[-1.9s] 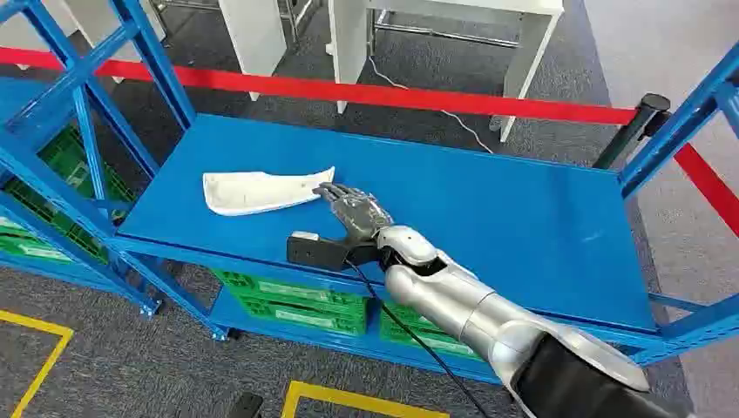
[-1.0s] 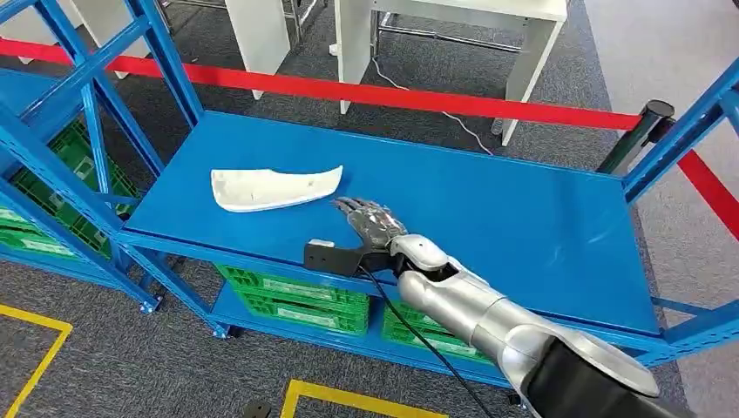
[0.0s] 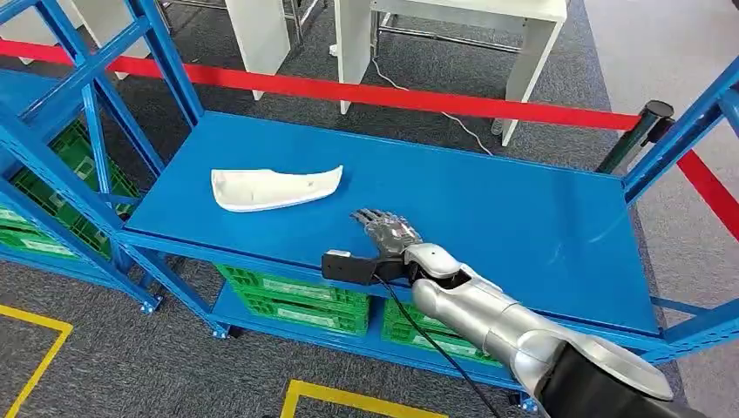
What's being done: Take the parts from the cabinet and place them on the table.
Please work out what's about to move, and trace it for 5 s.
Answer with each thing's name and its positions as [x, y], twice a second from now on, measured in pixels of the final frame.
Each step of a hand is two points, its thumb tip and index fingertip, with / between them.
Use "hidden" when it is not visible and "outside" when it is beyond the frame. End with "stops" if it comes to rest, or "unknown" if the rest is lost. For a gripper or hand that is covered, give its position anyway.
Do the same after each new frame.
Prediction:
right robot hand: [368, 239]/[351, 215] [372, 214]/[357, 186] [379, 188]/[364, 158] [383, 181]/[368, 149] [391, 174]/[376, 141] [396, 169]/[382, 135] [376, 176]/[358, 140] [336, 201]/[313, 170] [334, 209]/[312, 180] [352, 213]/[334, 186] [359, 215]/[343, 188]

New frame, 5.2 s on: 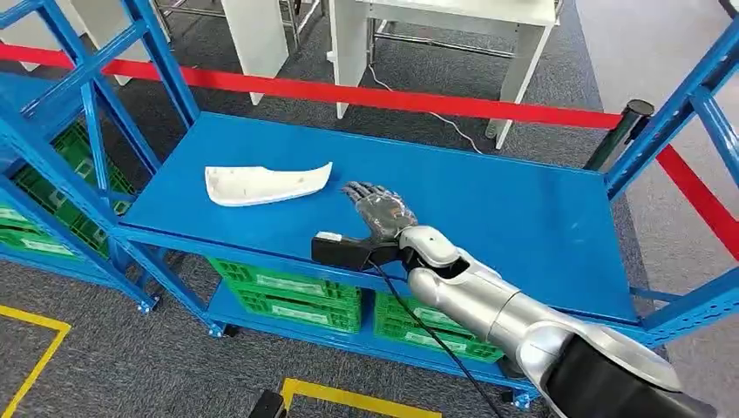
white curved plastic part: [262, 185] [263, 168] [267, 151] [276, 136] [276, 127] [287, 114] [286, 106] [293, 96] [286, 94] stops
right robot hand: [359, 215]/[343, 188] [362, 215]/[346, 189] [365, 216]/[349, 189] [371, 215]/[357, 189] [383, 221]/[372, 194] [410, 242]/[410, 211] [455, 281]/[465, 252] outside outside outside outside

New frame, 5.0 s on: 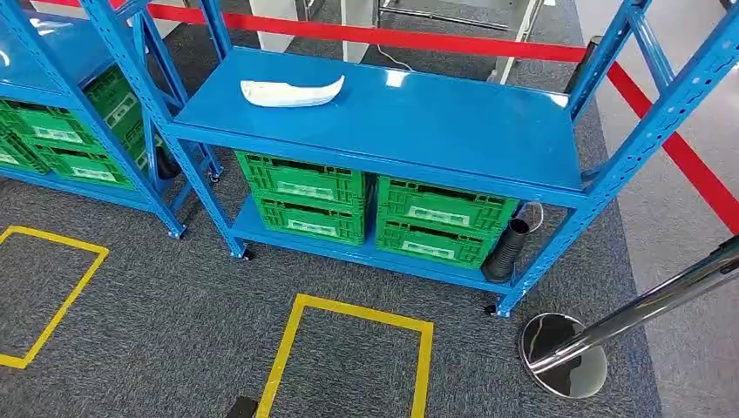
white curved plastic part: [288, 92] [288, 92] [288, 92] [288, 92] [288, 92] [292, 93] [285, 98] [270, 106] [272, 111] [279, 115] [281, 121]
left robot hand: outside [269, 351]/[249, 335] [285, 287]/[266, 252] [297, 247]/[278, 201] [292, 224]/[267, 177] [279, 206]/[250, 161] [273, 206]/[243, 162] [270, 211]/[239, 170] [267, 211]/[236, 170] stops

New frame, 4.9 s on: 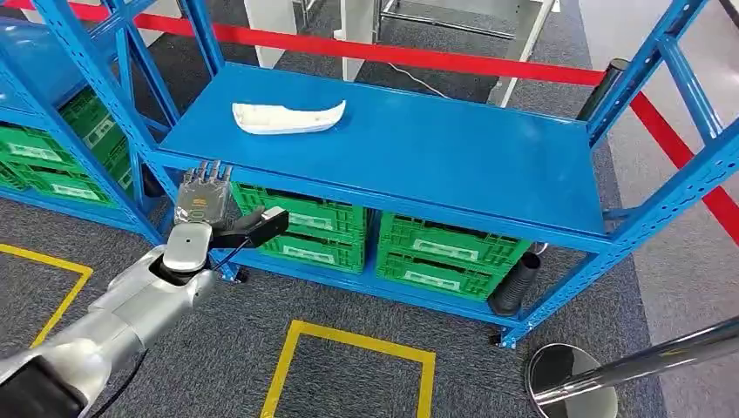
white curved plastic part: [284, 118] [269, 134] [292, 135] [289, 148] [283, 159] [275, 166] [277, 167] [278, 167] [278, 167] [275, 169] [261, 177]
left robot hand: [263, 209]/[231, 166] [261, 214]/[230, 172] [259, 212]/[227, 171] [254, 214]/[222, 173] [259, 215]/[228, 172] [276, 215]/[249, 167] [288, 211]/[262, 162] [296, 208]/[272, 158] [291, 208]/[267, 160] stops

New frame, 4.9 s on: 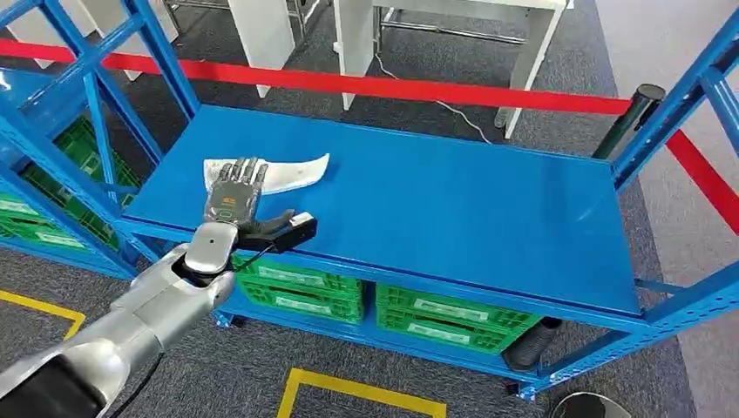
white curved plastic part: [261, 176] [260, 185] [254, 192] [254, 194] [244, 207] [214, 232] [225, 236] stops
left robot hand: [293, 211]/[267, 164] [285, 212]/[257, 165] [288, 214]/[261, 168] [285, 215]/[258, 170] [289, 215]/[261, 170] [279, 218]/[251, 175] [277, 221]/[248, 177] [276, 221]/[246, 178] [272, 226]/[242, 183] [267, 228]/[236, 183] [266, 227]/[238, 180]

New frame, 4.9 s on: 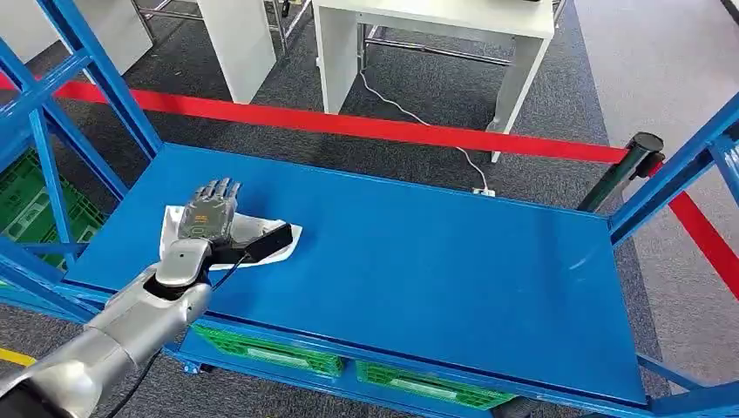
left robot hand: [268, 230]/[240, 182] [261, 218]/[231, 170] [254, 206]/[222, 158] [253, 188]/[219, 138] [258, 177]/[225, 125] [260, 215]/[229, 165] [264, 288]/[237, 239] [264, 327]/[239, 279] [263, 327]/[236, 278] [262, 311]/[234, 259] [262, 297]/[232, 245]

